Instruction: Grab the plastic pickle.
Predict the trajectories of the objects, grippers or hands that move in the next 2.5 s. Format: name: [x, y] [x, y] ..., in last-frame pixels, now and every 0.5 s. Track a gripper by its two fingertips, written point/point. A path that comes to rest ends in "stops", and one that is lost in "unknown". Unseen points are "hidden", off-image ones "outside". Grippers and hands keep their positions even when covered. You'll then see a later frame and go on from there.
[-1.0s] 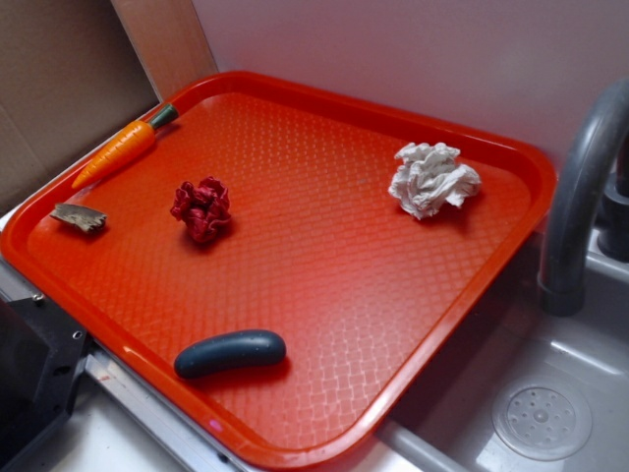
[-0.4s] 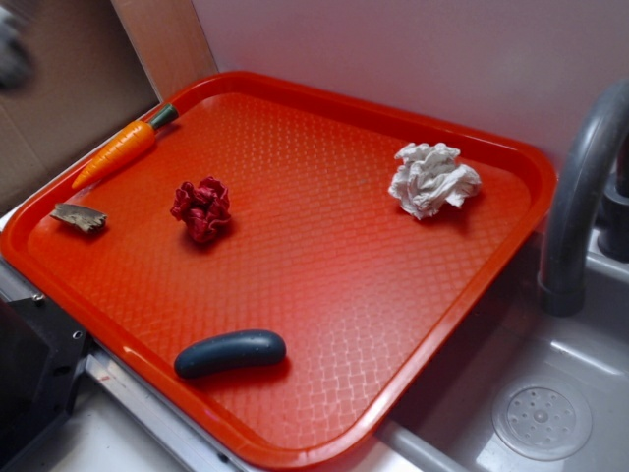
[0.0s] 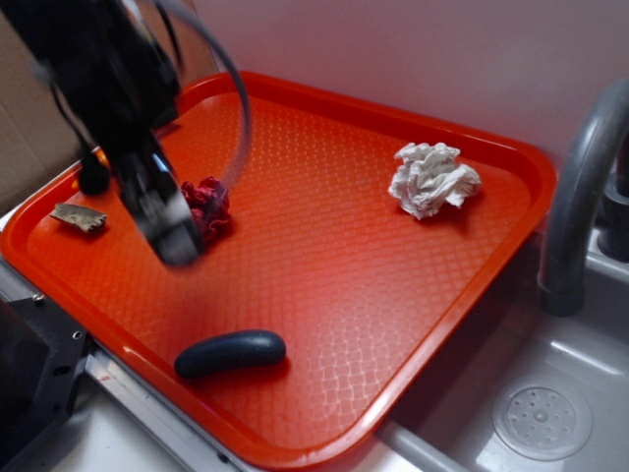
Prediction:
dark green plastic pickle: [230, 353] [230, 353] [230, 353] [220, 341] [188, 309] [84, 169]
robot's right gripper: [173, 175]/[197, 224] [220, 283]/[228, 352] [240, 313]/[250, 393] [231, 320]/[245, 365] [199, 286]/[217, 324] [62, 110]/[95, 126]

